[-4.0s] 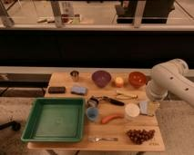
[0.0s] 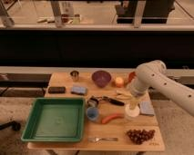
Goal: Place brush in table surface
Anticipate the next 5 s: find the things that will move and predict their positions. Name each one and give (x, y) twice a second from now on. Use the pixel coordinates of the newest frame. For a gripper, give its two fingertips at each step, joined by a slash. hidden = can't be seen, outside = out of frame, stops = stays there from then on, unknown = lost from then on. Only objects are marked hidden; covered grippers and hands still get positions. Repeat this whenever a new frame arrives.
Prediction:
robot's right gripper: (131, 109)/(127, 89) (128, 109)/(123, 90) (122, 110)/(117, 91) (118, 109)/(113, 90) (115, 109)/(110, 90) (114, 110)/(108, 91) (111, 109)/(104, 92) (109, 109)/(102, 92) (109, 107)/(103, 91) (108, 104)/(104, 96) (107, 101)/(107, 100)

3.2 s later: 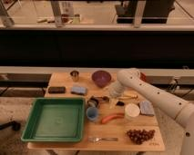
black-handled dish brush: (106, 101) (106, 101) (106, 101) (107, 101) (110, 103) (109, 102) (109, 99) (110, 95) (110, 93) (110, 94) (109, 96)
robot's right gripper: (110, 109)/(103, 92) (109, 108)/(103, 92) (108, 106)/(103, 93) (107, 102)/(105, 98) (108, 101)/(108, 100) (108, 99)/(108, 98) (108, 96)/(107, 95) (110, 91)/(110, 90) (110, 90)/(110, 89) (109, 90)/(109, 89) (109, 92)/(109, 91)

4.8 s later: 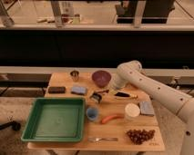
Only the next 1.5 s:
black-handled dish brush: (109, 95) (108, 97) (107, 99) (107, 99)
robot's right gripper: (109, 92)/(109, 90) (108, 94)/(108, 92) (107, 102)/(106, 90) (107, 105)/(106, 88)

